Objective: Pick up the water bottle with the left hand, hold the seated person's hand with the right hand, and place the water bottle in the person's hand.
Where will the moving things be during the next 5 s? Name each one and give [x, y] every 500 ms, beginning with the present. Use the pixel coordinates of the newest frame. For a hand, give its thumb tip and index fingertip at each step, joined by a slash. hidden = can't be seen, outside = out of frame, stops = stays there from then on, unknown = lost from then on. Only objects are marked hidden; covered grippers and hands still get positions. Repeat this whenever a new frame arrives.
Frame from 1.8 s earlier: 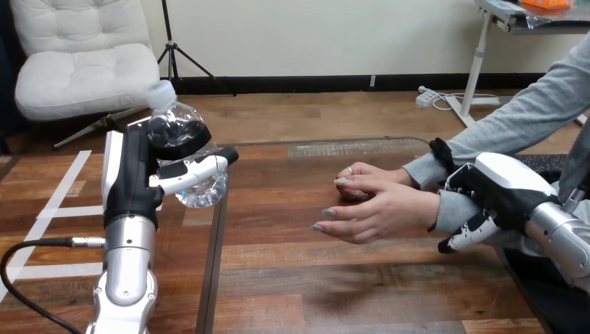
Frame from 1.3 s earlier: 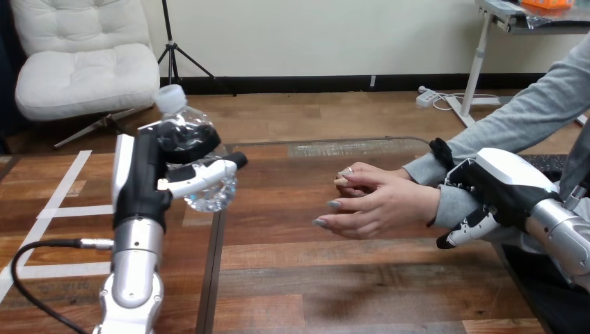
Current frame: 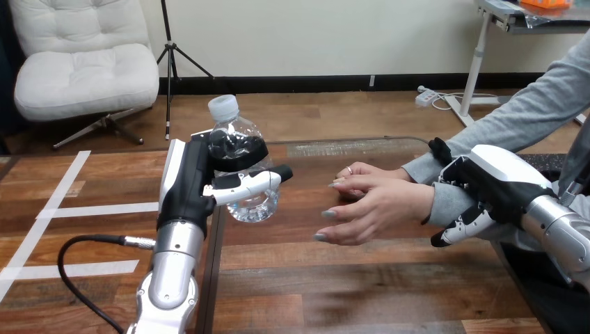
clear water bottle with black band: [241, 161] [255, 157] [273, 156] [285, 158] [294, 160] [302, 163] [310, 165] [317, 167] [321, 168] [325, 169] [326, 169]
left robot hand: [289, 172]/[258, 146] [304, 169]/[273, 142] [321, 169]/[292, 142] [332, 172]/[304, 143] [341, 175]/[312, 145] [349, 179]/[321, 148] [357, 182]/[329, 150] [364, 186]/[336, 152] [368, 187]/[341, 154] [372, 189]/[345, 155] [373, 189]/[347, 155]
right robot hand: [434, 242]/[438, 184] [432, 241]/[436, 182] [430, 239]/[433, 181] [427, 239]/[431, 180] [423, 238]/[429, 179] [420, 237]/[427, 178] [417, 237]/[424, 178] stops
human hand (nearer the camera) on the left: [331, 185]/[322, 214] [327, 188]/[318, 216] [326, 188]/[315, 216] [326, 189]/[314, 215] [326, 189]/[313, 215] [327, 189]/[310, 213] [327, 188]/[308, 212] [328, 188]/[307, 211] [330, 188]/[314, 212] [332, 187]/[320, 213] [333, 187]/[323, 213]

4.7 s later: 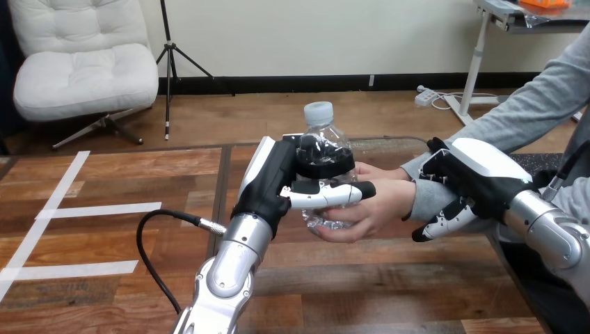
clear water bottle with black band: [325, 169] [326, 169] [328, 169] [330, 170] [333, 171] [336, 173] [336, 168] [336, 162] stops
left robot hand: [372, 189]/[346, 155] [373, 189]/[347, 155] [373, 186]/[347, 155] [372, 178]/[350, 154] [370, 169]/[351, 149] [363, 152]/[345, 130] [343, 132]/[327, 107] [316, 121]/[314, 95] [299, 120]/[302, 101] [298, 122]/[311, 112] [296, 120]/[310, 111]
human hand (nearer the camera) on the left: [332, 187]/[322, 213] [333, 187]/[323, 213] [334, 188]/[323, 214] [336, 188]/[324, 215] [339, 190]/[326, 217] [341, 190]/[329, 219] [341, 187]/[327, 214] [341, 183]/[327, 207] [341, 180]/[324, 203] stops

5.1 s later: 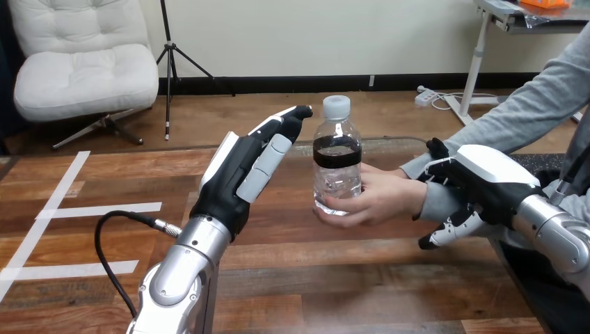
clear water bottle with black band: [337, 158] [338, 163] [340, 170] [344, 175] [348, 181] [349, 185] [354, 196] [357, 202] stops
left robot hand: [296, 120]/[310, 111] [294, 120]/[310, 114] [293, 121]/[310, 114] [283, 119]/[299, 112] [273, 117]/[288, 109] [257, 113]/[275, 108] [254, 118]/[271, 111] [250, 116]/[269, 109] [247, 112]/[257, 94] [237, 122]/[242, 89] [215, 143]/[225, 110]
right robot hand: [421, 244]/[418, 180] [417, 243]/[409, 181] [412, 243]/[407, 185] [404, 215]/[406, 169] [399, 185]/[405, 151] [410, 148]/[400, 126] [425, 137]/[395, 112] [436, 132]/[398, 106] [462, 143]/[400, 108] [470, 149]/[400, 108] [471, 148]/[399, 102]
human hand (nearer the camera) on the left: [342, 177]/[323, 198] [343, 183]/[322, 203] [344, 189]/[322, 209] [347, 194]/[325, 213] [351, 199]/[329, 218] [352, 203]/[330, 222] [356, 212]/[334, 231] [358, 218]/[336, 237] stops

